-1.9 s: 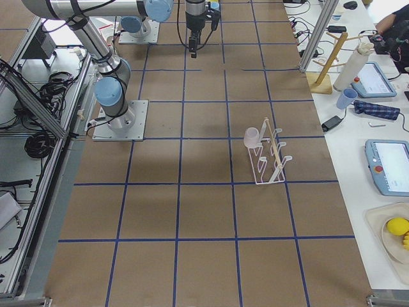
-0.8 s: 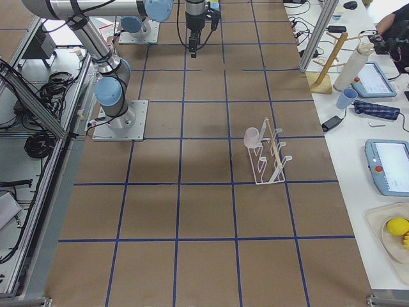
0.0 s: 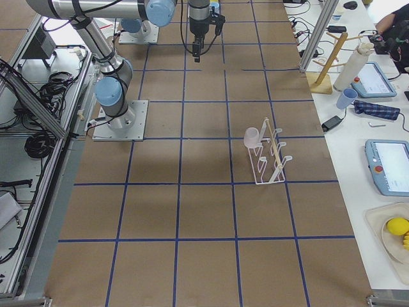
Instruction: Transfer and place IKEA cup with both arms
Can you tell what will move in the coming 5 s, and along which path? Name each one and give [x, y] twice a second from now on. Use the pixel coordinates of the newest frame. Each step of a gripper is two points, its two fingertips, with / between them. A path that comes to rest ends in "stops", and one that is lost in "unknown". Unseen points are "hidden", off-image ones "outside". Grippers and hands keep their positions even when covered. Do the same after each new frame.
robot's right gripper: [202, 49]/[198, 62] [211, 66]/[210, 80] [221, 88]/[225, 103] [232, 106]/[240, 121] [240, 116]/[250, 129] [245, 123]/[254, 137] [246, 126]/[255, 141] [247, 127]/[256, 142] [247, 129]/[255, 143] [248, 131]/[254, 142] [250, 130]/[257, 141]

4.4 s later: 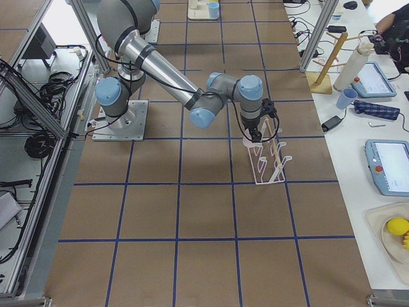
pale pink cup: [251, 138] [251, 133] [251, 128] [249, 116] [238, 82] [227, 47] [219, 19] hidden hidden hidden hidden
robot's left gripper: outside outside outside outside outside outside outside outside [212, 0]/outside stops
robot's right gripper: [248, 131]/[254, 142] [250, 130]/[256, 141] [250, 124]/[257, 134] [247, 112]/[254, 123] [235, 82]/[241, 93] [226, 46]/[229, 57] [217, 5]/[219, 20] outside outside outside outside

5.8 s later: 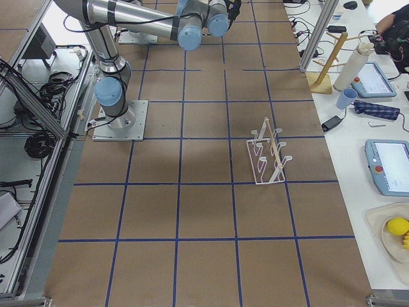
robot's left gripper: outside outside outside outside outside outside outside outside outside [196, 3]/[196, 3] [196, 4]/[196, 5]
robot's right gripper: outside outside outside outside/[218, 2] outside/[227, 18] [228, 14]/[219, 33] [216, 37]/[208, 53] [207, 47]/[203, 58] [208, 48]/[204, 59] stops

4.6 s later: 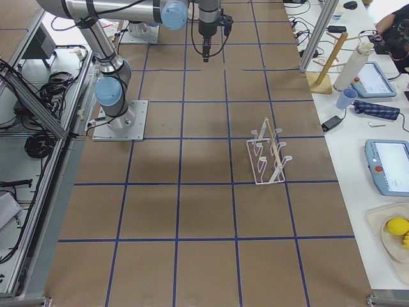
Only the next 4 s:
robot's left gripper: [196, 3]/[196, 3] [196, 5]/[196, 5] [196, 5]/[196, 5] [196, 3]/[195, 5] outside outside outside outside outside

